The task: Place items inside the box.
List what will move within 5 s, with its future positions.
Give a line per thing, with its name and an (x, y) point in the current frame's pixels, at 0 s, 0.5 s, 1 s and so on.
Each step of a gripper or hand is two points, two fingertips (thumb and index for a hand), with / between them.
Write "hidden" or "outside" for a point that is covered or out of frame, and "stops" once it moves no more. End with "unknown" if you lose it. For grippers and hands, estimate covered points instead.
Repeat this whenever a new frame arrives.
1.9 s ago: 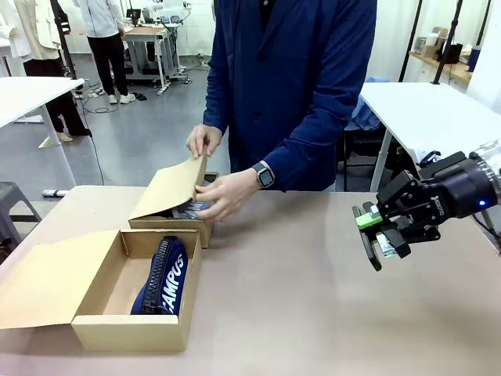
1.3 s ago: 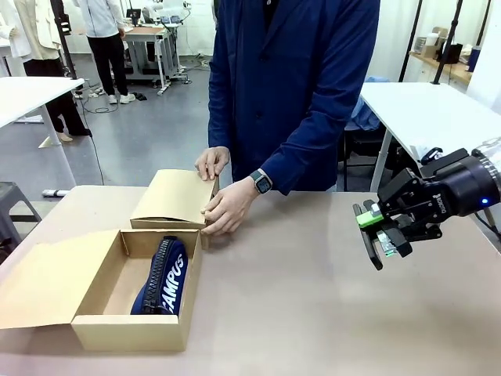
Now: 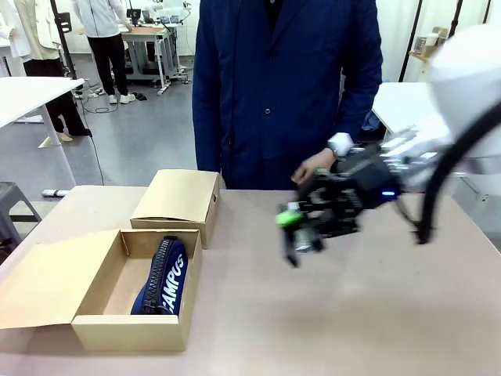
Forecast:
black stapler: (298, 236) (162, 268) (157, 272) (138, 268) (119, 264) (117, 279) (117, 296) stops
hand on the left: (219, 192)/(213, 202) outside outside outside outside (250, 197)/(244, 208) (255, 195)/(249, 206) (253, 196)/(247, 208) (247, 200)/(242, 211) outside (247, 203)/(240, 213)
hand on the right: (294, 179)/(300, 185) outside outside outside (331, 197)/(334, 208) (346, 196)/(347, 207) (351, 197)/(352, 208) (350, 196)/(351, 208) (345, 196)/(346, 207) stops
robot's right gripper: (301, 236)/(291, 223) (167, 259)/(152, 248) (157, 263)/(142, 253) (133, 265)/(116, 257) (128, 263)/(110, 258) (137, 262)/(97, 250) (142, 256)/(97, 242) (225, 237)/(181, 224) (249, 239)/(207, 224) (278, 203)/(241, 180) (434, 190)/(422, 147)

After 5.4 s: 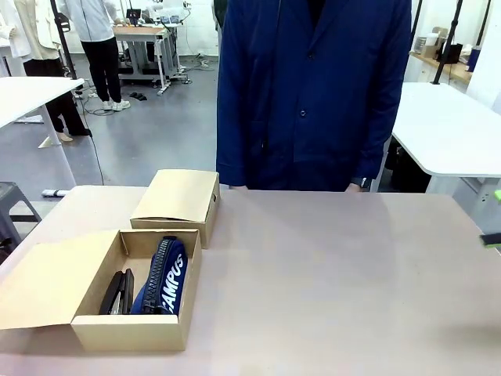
robot's left gripper: outside outside outside (30, 152)/(64, 173) (66, 243)/(99, 214) (30, 217)/(35, 179) (46, 224)/(58, 185) (19, 254)/(38, 218) outside/(9, 252) outside/(19, 270) (8, 305)/(37, 273)
robot's right gripper: (485, 237)/(497, 194) (474, 245)/(485, 205) (480, 243)/(493, 202) stops

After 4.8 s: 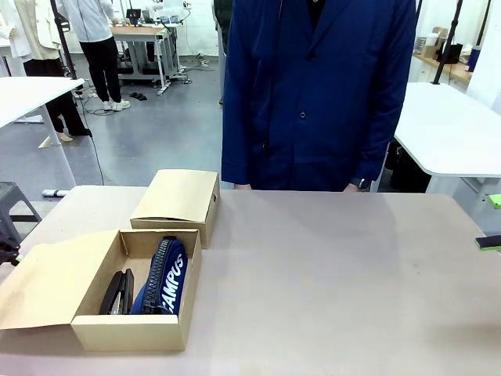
black stapler: (117, 296) (127, 298) (139, 301) (139, 301) hidden hidden hidden hidden hidden hidden hidden
blue CAMPUS pencil case: (163, 280) (171, 283) (182, 287) (182, 287) hidden hidden hidden hidden hidden hidden hidden
cardboard box with hinged lid: (116, 288) (121, 288) (129, 283) (134, 278) (144, 284) (153, 289) (160, 294) stops
hand on the left: (251, 201)/(245, 211) (252, 200)/(245, 210) (252, 199)/(245, 209) (254, 198)/(247, 208) (257, 198)/(250, 208) (259, 198)/(252, 208) (261, 197)/(254, 208) (260, 198)/(253, 209) (258, 198)/(251, 209) stops
robot's left gripper: outside/(28, 272) (17, 304)/(48, 271) (27, 272)/(56, 238) (35, 242)/(71, 202) (115, 292)/(152, 252) (133, 304)/(165, 268) (143, 299)/(169, 265) (125, 265)/(146, 236) (125, 265)/(146, 236) (118, 257)/(137, 232) (62, 228)/(100, 231)

